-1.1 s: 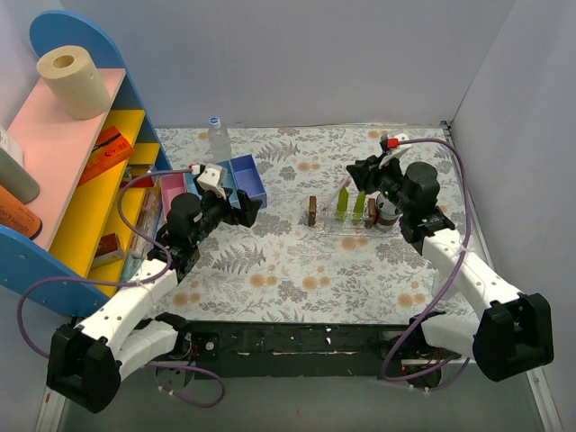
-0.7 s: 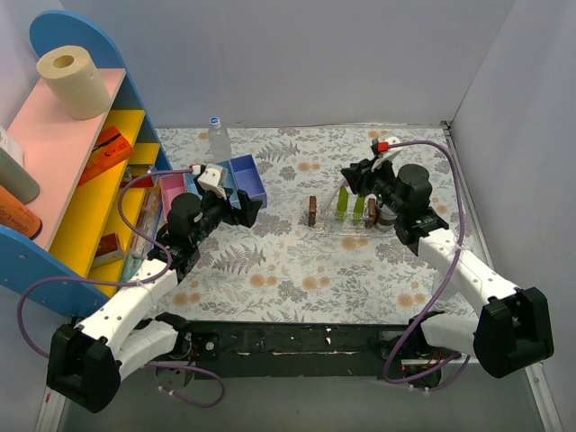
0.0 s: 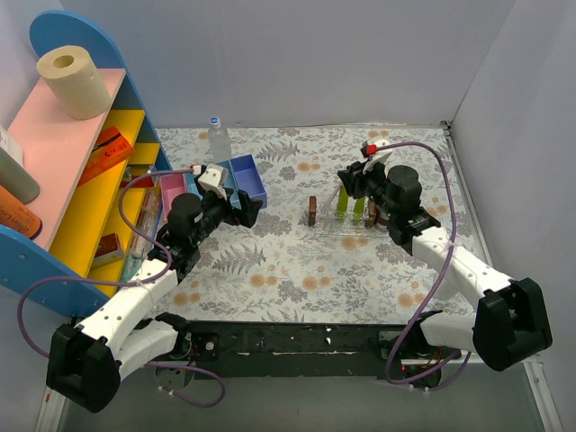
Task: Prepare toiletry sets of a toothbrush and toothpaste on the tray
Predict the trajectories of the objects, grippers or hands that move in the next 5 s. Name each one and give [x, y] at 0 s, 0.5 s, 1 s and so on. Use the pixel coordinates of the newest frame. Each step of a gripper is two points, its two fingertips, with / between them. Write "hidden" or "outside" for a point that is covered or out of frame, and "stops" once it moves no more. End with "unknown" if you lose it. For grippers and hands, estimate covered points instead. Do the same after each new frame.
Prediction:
robot's right gripper: [339, 171]/[346, 167] [339, 172]/[346, 169] [339, 176]/[345, 173] [340, 176]/[346, 173] [341, 176]/[348, 174] [343, 182]/[349, 179] [343, 182]/[349, 180] [343, 182]/[349, 179] [343, 184]/[349, 181] [343, 184]/[349, 181] [340, 185]/[355, 179]

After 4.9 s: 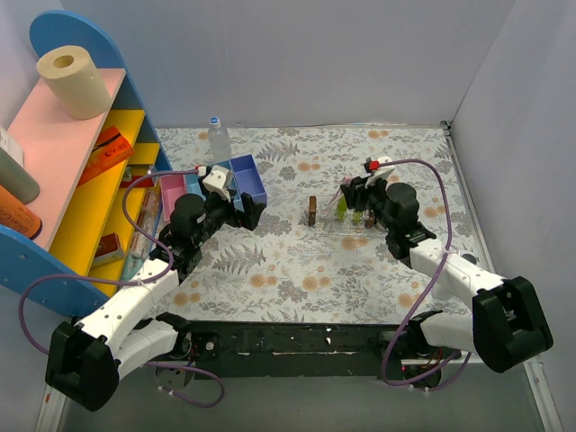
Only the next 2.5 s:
robot's left gripper: [237, 191]/[265, 203] [237, 191]/[265, 203] [236, 191]/[264, 202] [226, 191]/[256, 196] [207, 186]/[238, 186] [198, 183]/[230, 180]
robot's right gripper: [342, 184]/[353, 180] [339, 185]/[358, 178] [340, 183]/[363, 174] [352, 177]/[377, 171] [383, 174]/[410, 172] [397, 174]/[426, 173]

